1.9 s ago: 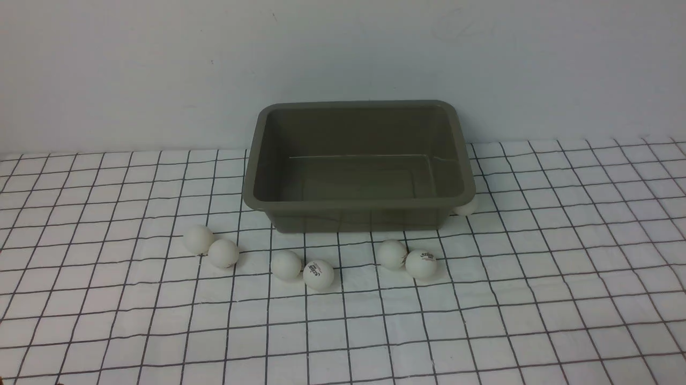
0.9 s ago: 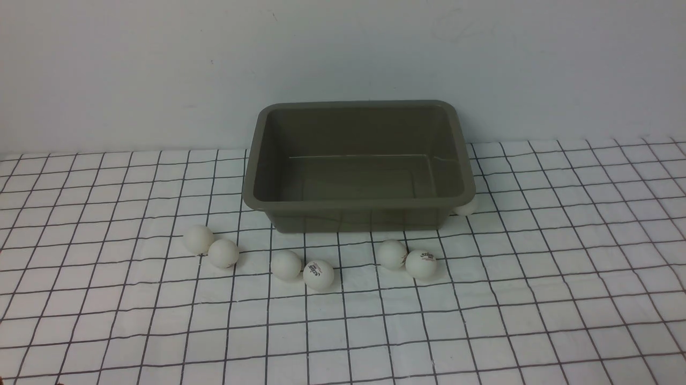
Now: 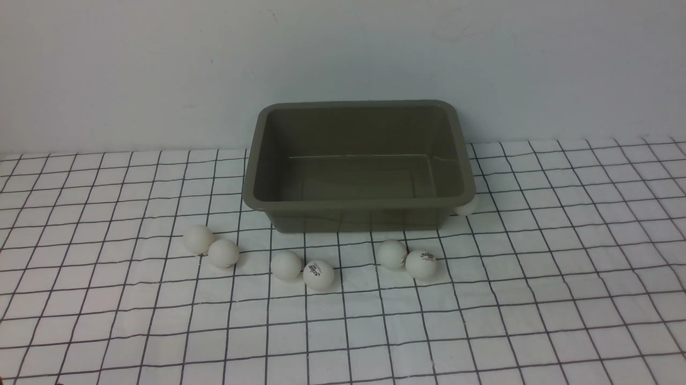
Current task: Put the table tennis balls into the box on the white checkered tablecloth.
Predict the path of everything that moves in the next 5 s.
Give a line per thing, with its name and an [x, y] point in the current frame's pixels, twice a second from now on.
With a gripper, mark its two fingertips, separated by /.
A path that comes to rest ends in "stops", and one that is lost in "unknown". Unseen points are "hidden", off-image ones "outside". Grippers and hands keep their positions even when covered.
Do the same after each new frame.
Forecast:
robot's left gripper: outside outside outside outside outside/[28, 325] outside/[30, 326] [13, 315]/[70, 323] [26, 317]/[82, 327] [25, 315]/[82, 328] [32, 326]/[88, 339] [37, 332]/[91, 346]
robot's right gripper: outside outside outside [667, 298]/outside [666, 309]/outside [665, 318]/outside [647, 261]/outside [585, 220]/[624, 213] [602, 167]/[636, 155] [552, 170]/[577, 162] [520, 199]/[534, 171]

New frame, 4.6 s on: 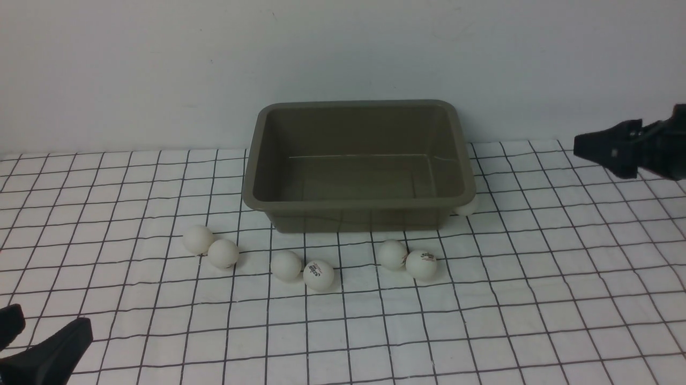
robot's left gripper: [35, 330]/[90, 343] [39, 336]/[93, 350] [44, 346]/[97, 361] [46, 353]/[99, 368] stops
robot's right gripper: [547, 182]/[569, 167] [514, 194]/[528, 167] [509, 189]/[528, 171] [502, 201]/[518, 179] [473, 214]/[488, 190] [466, 206]/[483, 183] [464, 218]/[480, 195] [462, 211]/[478, 191] stops

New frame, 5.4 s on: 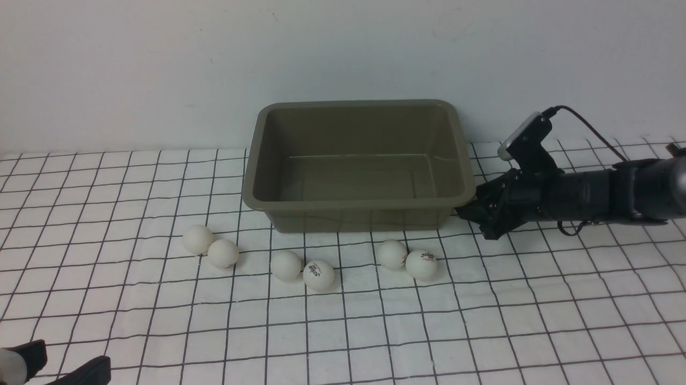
white table tennis ball: [461, 202] [477, 162] [448, 158] [388, 178] [331, 193] [293, 188] stops
robot's right gripper: [460, 207]/[473, 194] [479, 193]/[493, 180] [452, 150]/[466, 136] [438, 160]/[459, 140] [536, 90]/[569, 80] [557, 95]/[584, 95] [616, 198]/[658, 189] [542, 139]/[570, 116] [506, 159]/[523, 133] [485, 178]/[492, 147] [472, 165]/[478, 135]

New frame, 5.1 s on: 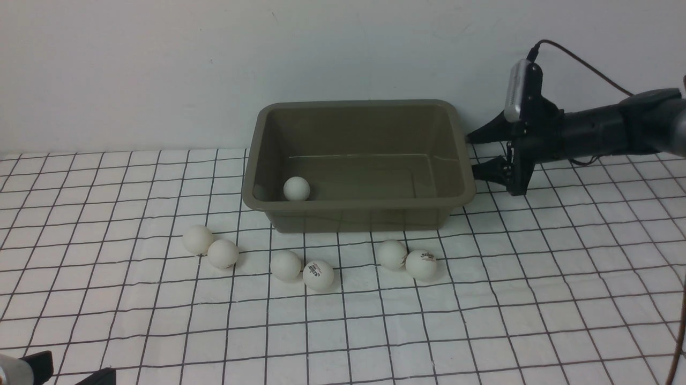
white table tennis ball: hidden hidden hidden hidden [442, 112] [435, 133] [427, 160] [421, 173] [420, 179] stops
robot's right gripper: [467, 168]/[473, 138] [458, 180]/[462, 154] [446, 181]/[450, 155] [458, 168]/[464, 148] [483, 100]/[488, 79] [402, 144]/[408, 123] outside outside [489, 231]/[527, 213] [452, 267]/[491, 254] [411, 243]/[446, 235]

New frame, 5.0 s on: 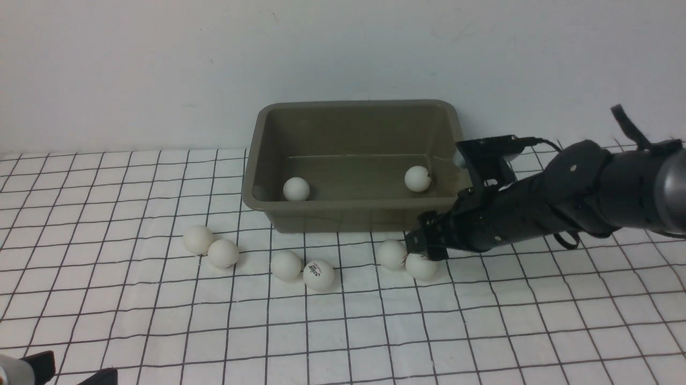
white table tennis ball with logo: [421, 264] hidden [478, 206] [441, 203] [395, 198] [362, 196] [339, 196] [321, 196] stops
robot's right gripper: [411, 243]/[446, 235] [406, 260]/[437, 255] [434, 246]/[455, 239] [424, 171]/[445, 167] [387, 135]/[409, 130] [490, 127]/[513, 114] [482, 239]/[510, 221] [396, 245]/[429, 231] [391, 261]/[424, 250] [364, 251]/[395, 243] [366, 258]/[395, 250]

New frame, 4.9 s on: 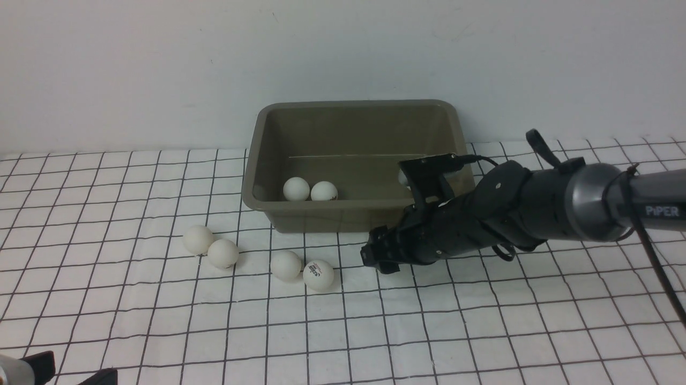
white table tennis ball: hidden [377, 251] [404, 244] [374, 188] [370, 187] [381, 208] stops
robot's left gripper: [55, 365]/[107, 381] [55, 365]/[107, 381] [55, 365]/[107, 381] [55, 365]/[107, 381] [55, 365]/[107, 381] [131, 327]/[173, 351] [188, 244]/[224, 264] [277, 239]/[306, 252] [304, 265]/[333, 281] [312, 265]/[339, 280] [349, 239]/[368, 253]
robot's right gripper: [365, 257]/[395, 248] [370, 262]/[391, 256] [399, 270]/[417, 255] [365, 174]/[383, 159] [400, 150]/[426, 126] [511, 88]/[547, 62] [573, 221]/[609, 182] [586, 247]/[624, 208] [574, 235]/[613, 198] stops

